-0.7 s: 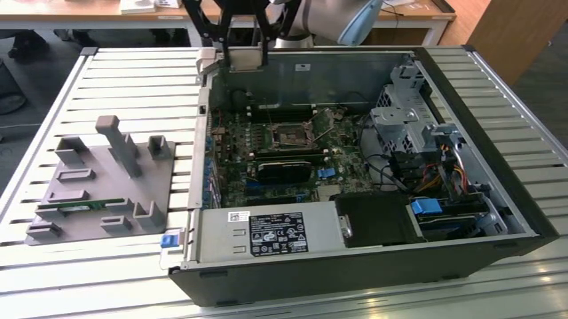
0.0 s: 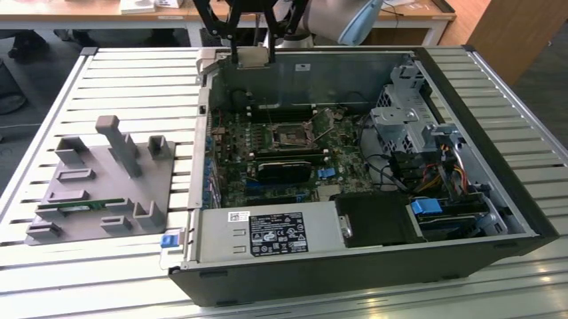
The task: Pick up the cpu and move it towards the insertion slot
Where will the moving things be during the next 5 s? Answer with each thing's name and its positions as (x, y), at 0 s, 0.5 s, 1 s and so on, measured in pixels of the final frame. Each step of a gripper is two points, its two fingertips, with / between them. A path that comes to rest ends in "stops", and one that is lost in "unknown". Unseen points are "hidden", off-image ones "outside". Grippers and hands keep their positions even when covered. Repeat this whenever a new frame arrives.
silver square CPU: (253, 58) (258, 56) (264, 56) (270, 55) (276, 55) (282, 54) (284, 52) (288, 50) (293, 50) (297, 50) (300, 50)
gripper: (269, 58)/(237, 59) (274, 57)/(243, 57) (280, 55)/(249, 56) (285, 55)/(255, 55) (294, 55)/(264, 55) (297, 54)/(267, 55) (299, 52)/(270, 53) (301, 51)/(272, 52) (305, 52)/(276, 52) (312, 52)/(284, 52) (315, 52)/(287, 52)

